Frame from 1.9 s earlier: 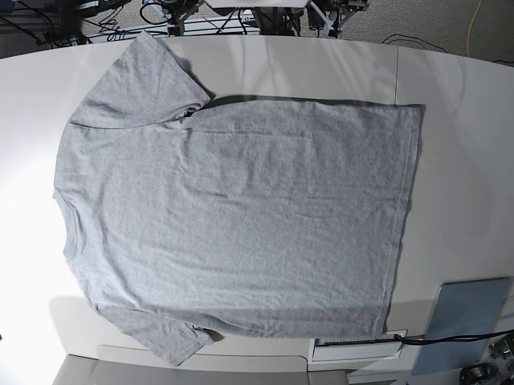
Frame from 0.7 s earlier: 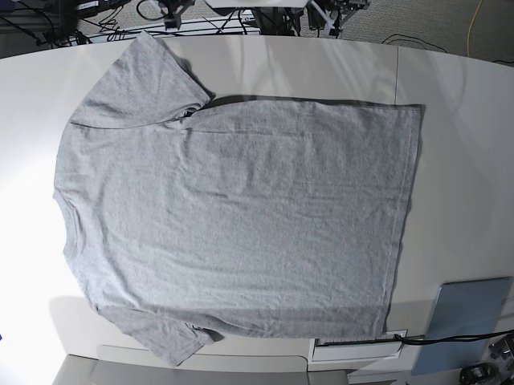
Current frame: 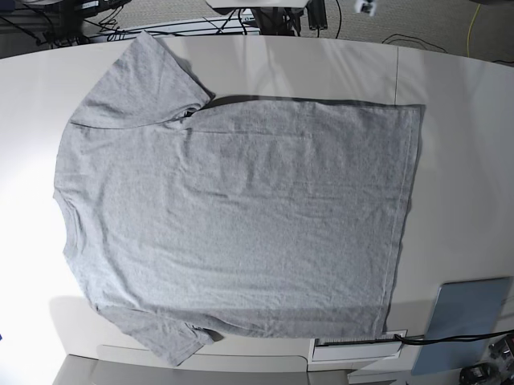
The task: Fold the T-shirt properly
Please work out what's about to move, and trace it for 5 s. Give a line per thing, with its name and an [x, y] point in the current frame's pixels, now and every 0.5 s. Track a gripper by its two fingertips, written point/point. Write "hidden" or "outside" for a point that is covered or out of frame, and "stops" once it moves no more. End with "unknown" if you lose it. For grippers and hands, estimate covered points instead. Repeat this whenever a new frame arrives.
robot's left gripper: outside [405, 38]/[395, 29] [403, 110]/[390, 90] [398, 122]/[387, 103] [411, 135]/[400, 117] [392, 127]/[391, 123] stops
robot's right gripper: outside outside [114, 26]/[106, 33] [108, 34]/[100, 40] [100, 40]/[92, 46] [91, 37]/[84, 43] [97, 39]/[83, 58] [91, 57]/[82, 76] [109, 71]/[102, 90] [114, 86]/[108, 104] [113, 89]/[112, 90]

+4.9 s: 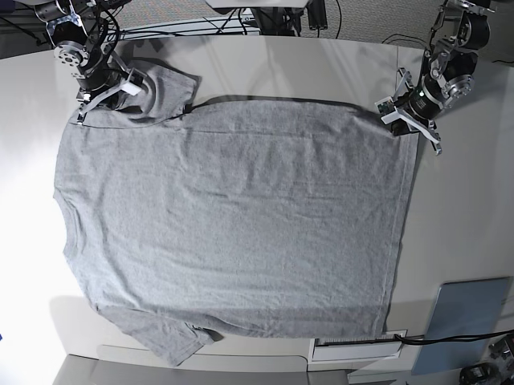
grey T-shirt: [226, 211] [222, 190] [228, 178] [235, 168] [238, 175] [239, 194] [238, 204] [236, 208] stops
robot's left gripper: [392, 125]/[391, 123] [391, 112]/[391, 111] [404, 74]/[403, 72] [411, 71]/[410, 70] [421, 122]/[420, 121] [419, 156]/[418, 155] [408, 172]/[406, 171] [399, 192]/[397, 192] [405, 197]/[393, 191] [391, 187]/[387, 186] [391, 170]/[390, 170]
robot's right gripper: [115, 88]/[115, 90] [111, 62]/[110, 63] [100, 36]/[100, 37] [99, 32]/[98, 33] [77, 92]/[76, 93] [80, 146]/[79, 147] [74, 159]/[73, 160] [72, 166]/[71, 166] [77, 162]/[65, 170] [70, 149]/[68, 150] [84, 146]/[84, 146]

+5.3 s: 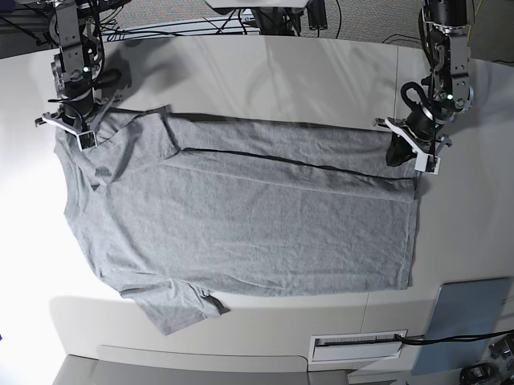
grey T-shirt: [235, 208] [234, 197] [235, 170] [239, 144] stops
robot's left gripper: [393, 164]/[392, 164] [389, 131]/[388, 131] [392, 86]/[391, 86] [406, 65]/[406, 65] [403, 69]/[402, 69] [432, 107]/[415, 99] [457, 194]/[439, 193] [428, 211]/[412, 212] [435, 217]/[419, 218] [415, 215]/[413, 215] [414, 215]/[412, 215]
robot's right gripper: [86, 131]/[86, 131] [86, 100]/[86, 100] [80, 66]/[79, 66] [69, 29]/[69, 29] [64, 57]/[64, 57] [63, 95]/[51, 98] [69, 148]/[54, 151] [84, 148]/[69, 151] [83, 144]/[69, 147] [94, 161]/[67, 168] [89, 208]/[66, 209]

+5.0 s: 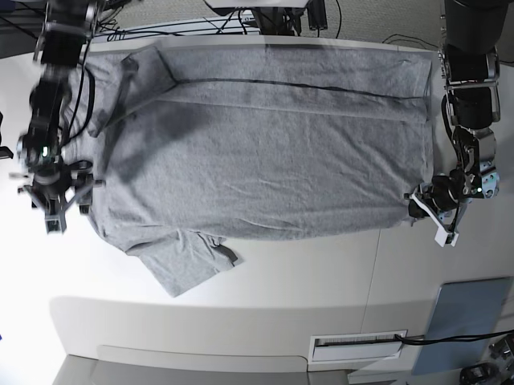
grey T-shirt: [239, 144] [239, 144] [239, 144] [239, 145] [239, 139] [239, 126] [237, 112] [229, 109] [216, 107] stops
robot's left gripper: [414, 215]/[412, 215] [414, 214]/[412, 214] [414, 213]/[412, 213] [419, 224]/[417, 224] [430, 211]/[428, 211] [440, 175]/[439, 175] [437, 150]/[435, 150] [443, 145]/[433, 143] [447, 147]/[431, 145] stops
robot's right gripper: [89, 204]/[66, 206] [109, 237]/[89, 236] [111, 226]/[106, 226] [104, 230]/[102, 230] [82, 228]/[81, 228] [69, 170]/[67, 171] [66, 125]/[64, 126] [63, 113]/[62, 114] [62, 127]/[49, 131] [78, 192]/[65, 193] [115, 181]/[103, 183]

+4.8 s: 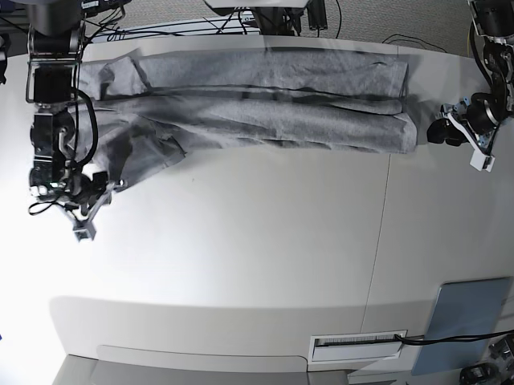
robot's left gripper: [447, 146]/[430, 144] [447, 146]/[430, 143] [448, 144]/[432, 141] [448, 144]/[432, 142] [449, 145]/[432, 142] [449, 145]/[432, 142] [444, 145]/[428, 141] [449, 151]/[437, 149] [418, 123]/[407, 122] [404, 120]/[393, 120] [396, 131]/[394, 131]
robot's right gripper: [111, 191]/[98, 193] [114, 180]/[112, 180] [110, 192]/[109, 192] [132, 126]/[131, 126] [147, 72]/[146, 72] [162, 60]/[162, 61] [162, 72]/[161, 72] [150, 88]/[140, 97] [146, 92]/[135, 100] stops

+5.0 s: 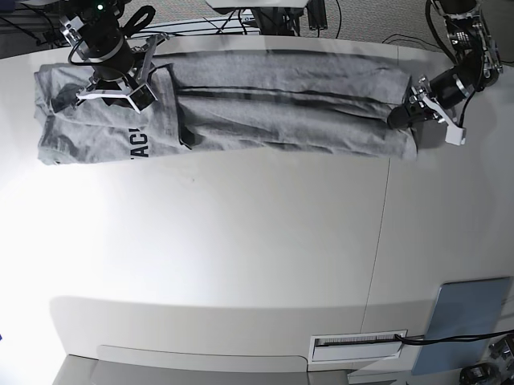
grey T-shirt: [222, 105] [250, 110] [253, 113] [228, 112] [219, 112] stops
robot's left gripper: [396, 131]/[394, 131] [427, 139]/[425, 140] [419, 137]/[417, 137] [318, 122]/[316, 121] [268, 132]/[265, 131] [258, 135]/[255, 134] [261, 149]/[238, 139] [268, 163]/[245, 150] [276, 138]/[275, 138] [229, 144]/[229, 144] [230, 168]/[223, 162]
robot's right gripper: [144, 90]/[133, 98] [120, 96]/[109, 104] [117, 100]/[106, 106] [116, 101]/[104, 107] [116, 101]/[104, 107] [112, 103]/[100, 109] [113, 112]/[101, 118] [98, 124]/[86, 128] [98, 124]/[86, 129] [96, 121]/[84, 126] [98, 113]/[87, 118]

